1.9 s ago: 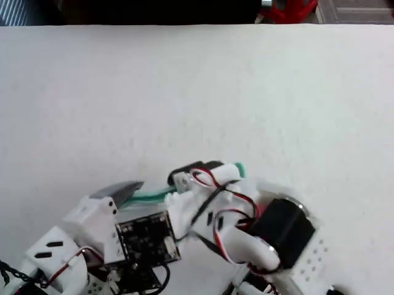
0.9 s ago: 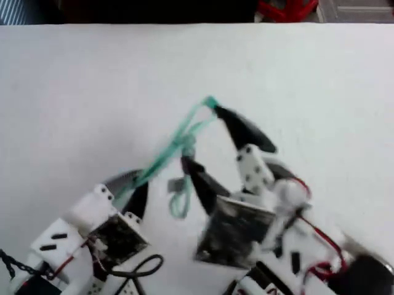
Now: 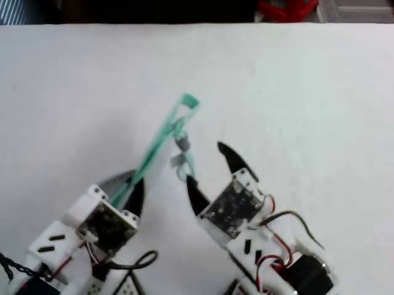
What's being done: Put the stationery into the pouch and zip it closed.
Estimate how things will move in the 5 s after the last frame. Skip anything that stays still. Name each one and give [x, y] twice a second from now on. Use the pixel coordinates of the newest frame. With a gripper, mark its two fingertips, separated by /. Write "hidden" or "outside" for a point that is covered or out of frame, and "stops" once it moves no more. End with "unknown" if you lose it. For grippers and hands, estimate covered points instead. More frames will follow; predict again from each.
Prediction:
clear pouch with teal zipper: [155, 152] [155, 152] [154, 151] [150, 149] [149, 147] [156, 147] [162, 147] [163, 145] [161, 142] [160, 139] [174, 129]
left gripper: [137, 171]/[142, 175] [137, 171]/[142, 175] [137, 171]/[142, 174] [135, 170]/[141, 173] [135, 168]/[141, 173] [138, 168]/[143, 172] [140, 167]/[145, 172] [127, 161]/[132, 164] [110, 153]/[114, 154] [92, 144]/[96, 144] [122, 147]/[125, 147]
right gripper: [188, 175]/[219, 143] [165, 154]/[195, 125] [179, 136]/[206, 115] [170, 129]/[184, 116] [173, 117]/[179, 110] [188, 111]/[194, 104] [203, 104]/[208, 98] [207, 113]/[212, 107] [209, 125]/[213, 120] [211, 138]/[214, 133] [199, 109]/[204, 103]

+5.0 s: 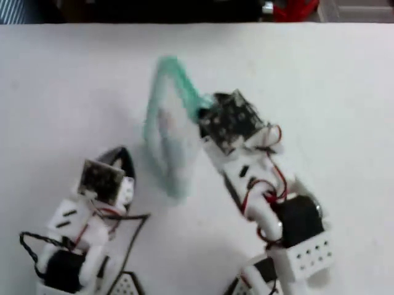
clear pouch with teal zipper: [174, 129] [154, 140] [154, 143] [161, 156] [160, 164] [158, 166] [156, 167] [156, 167] [165, 162] [182, 157] [182, 159]
left gripper: [122, 147]/[125, 147] [108, 151]/[148, 162] [92, 132]/[138, 147] [63, 126]/[110, 135] [61, 132]/[105, 146] [71, 133]/[112, 144] [82, 132]/[121, 138] [90, 132]/[127, 134] [86, 137]/[124, 135] [84, 141]/[119, 137] [67, 146]/[100, 142]
right gripper: [199, 109]/[204, 103] [165, 112]/[169, 107] [166, 117]/[170, 112] [172, 140]/[176, 134] [180, 134]/[186, 128] [187, 135]/[192, 129] [193, 138]/[198, 134] [203, 139]/[207, 135] [226, 128]/[231, 126] [239, 135]/[248, 131] [213, 164]/[226, 152]

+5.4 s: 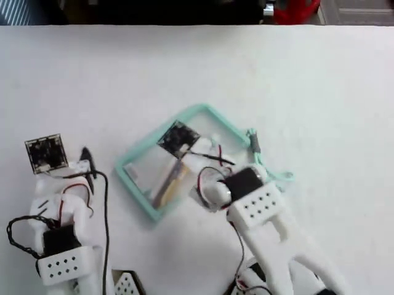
clear pouch with teal zipper: [183, 160] [182, 149] [182, 138] [181, 131] stops
left gripper: [54, 150]/[85, 147] [55, 153]/[76, 150] [56, 155]/[66, 154] [74, 155]/[80, 155] [81, 126]/[95, 124] [76, 125]/[86, 124] [84, 152]/[88, 153] [94, 177]/[98, 177] [102, 197]/[106, 198] stops
right gripper: [192, 187]/[209, 169] [172, 174]/[187, 160] [151, 161]/[165, 150] [194, 128]/[203, 121] [274, 117]/[281, 115] [285, 140]/[299, 138] [273, 163]/[289, 159] [261, 184]/[272, 181] [251, 200]/[259, 199] stops

